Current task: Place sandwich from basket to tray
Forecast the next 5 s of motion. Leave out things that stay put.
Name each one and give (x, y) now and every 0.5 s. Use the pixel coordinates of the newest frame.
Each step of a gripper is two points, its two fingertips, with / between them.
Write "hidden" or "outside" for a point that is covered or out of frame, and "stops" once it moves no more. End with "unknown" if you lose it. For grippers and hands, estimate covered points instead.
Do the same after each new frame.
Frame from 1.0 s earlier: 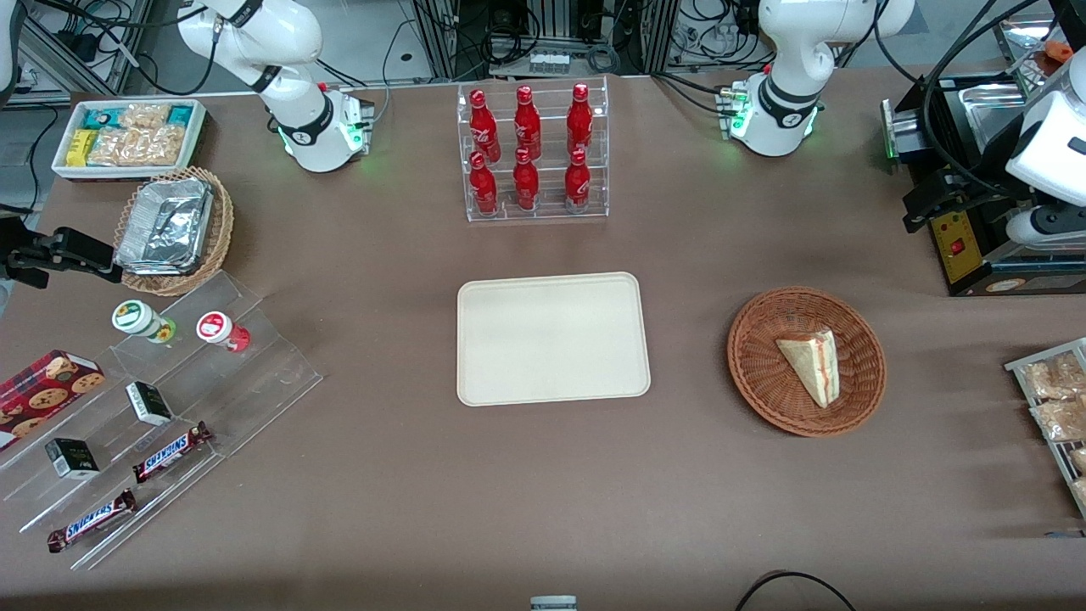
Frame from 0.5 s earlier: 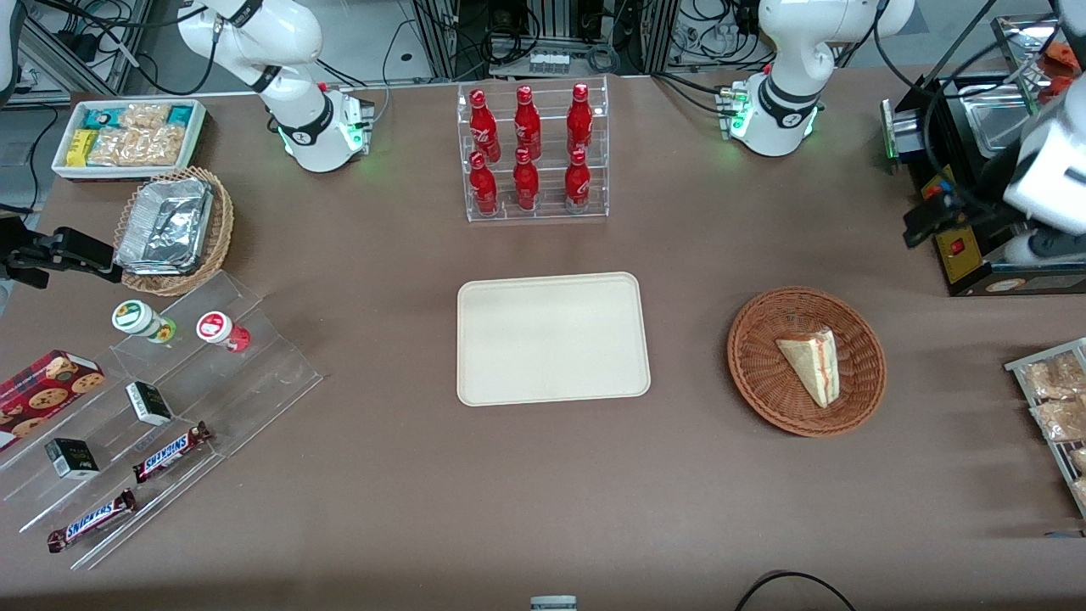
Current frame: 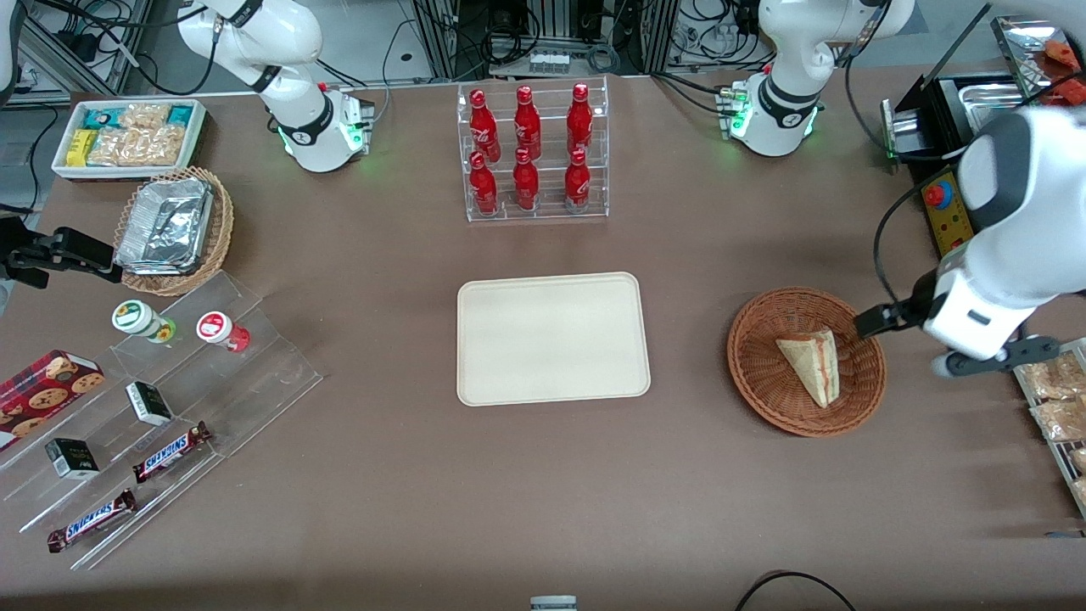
triangular sandwich: (813, 363) (813, 363) (813, 363) (814, 364) (817, 365) (806, 359) (710, 346) (617, 342) (578, 339) (561, 336) (546, 333)
gripper: (861, 334)/(920, 321) (824, 361)/(869, 341) (804, 357)/(845, 338) (805, 359)/(839, 342) (820, 358)/(831, 352) (822, 345)/(829, 342) (715, 324)/(723, 323) (614, 321)/(622, 320) (571, 322)/(578, 321) (547, 316)/(554, 316) (531, 319)/(563, 317)

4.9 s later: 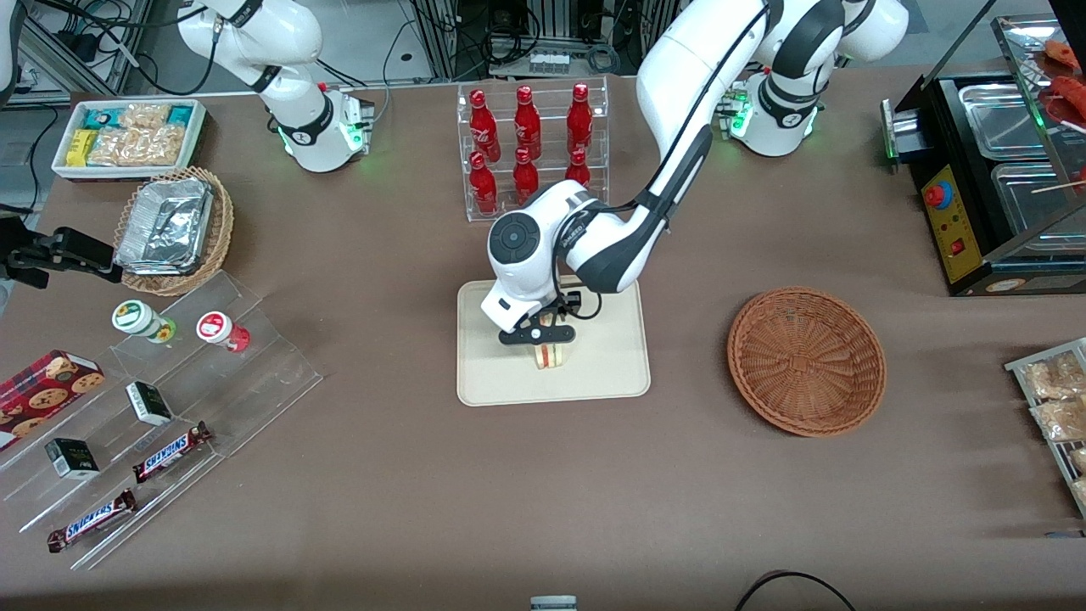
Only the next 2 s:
gripper: (535, 319)/(561, 317) (545, 318)/(596, 307) (681, 293)/(742, 273) (820, 264)/(887, 249) (897, 253)/(965, 242)

